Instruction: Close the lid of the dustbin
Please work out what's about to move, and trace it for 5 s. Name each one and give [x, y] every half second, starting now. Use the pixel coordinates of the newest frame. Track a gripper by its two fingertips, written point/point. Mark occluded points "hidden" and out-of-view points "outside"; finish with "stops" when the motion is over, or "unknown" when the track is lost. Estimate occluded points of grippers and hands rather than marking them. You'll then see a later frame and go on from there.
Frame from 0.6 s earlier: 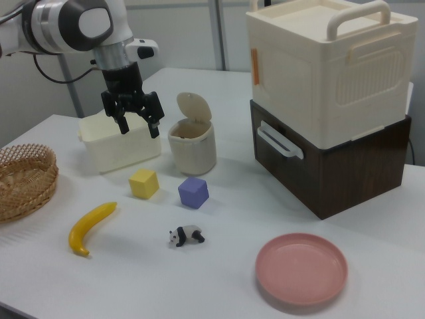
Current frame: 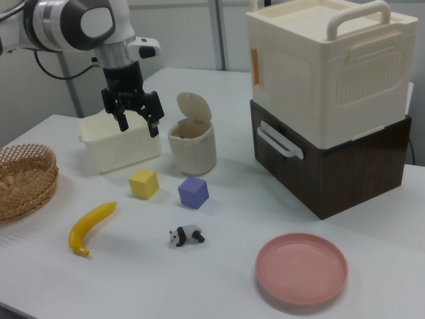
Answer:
gripper: [153, 135]/[126, 130] [153, 135]/[126, 130] [153, 136]/[126, 131] [152, 137]/[127, 134] [142, 139]/[139, 139] [141, 140]/[141, 140] [157, 127]/[157, 127] [176, 104]/[176, 104] [187, 84]/[187, 84] [197, 78]/[197, 78] [195, 84]/[194, 84]

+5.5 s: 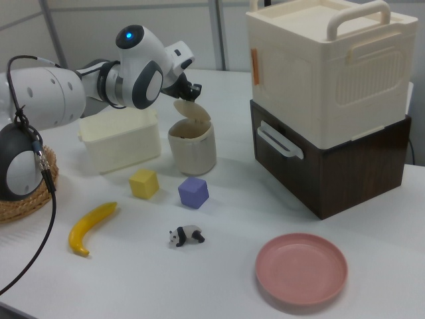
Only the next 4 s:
beige dustbin lid: [193, 111] [191, 118] [191, 123] [191, 126] stops
gripper: [192, 99]/[192, 99] [185, 113]/[185, 113] [186, 130]/[186, 130] [186, 130]/[186, 130] [178, 115]/[178, 115] [156, 115]/[156, 115] [143, 127]/[135, 126] [148, 132]/[119, 128] [140, 135]/[111, 131]

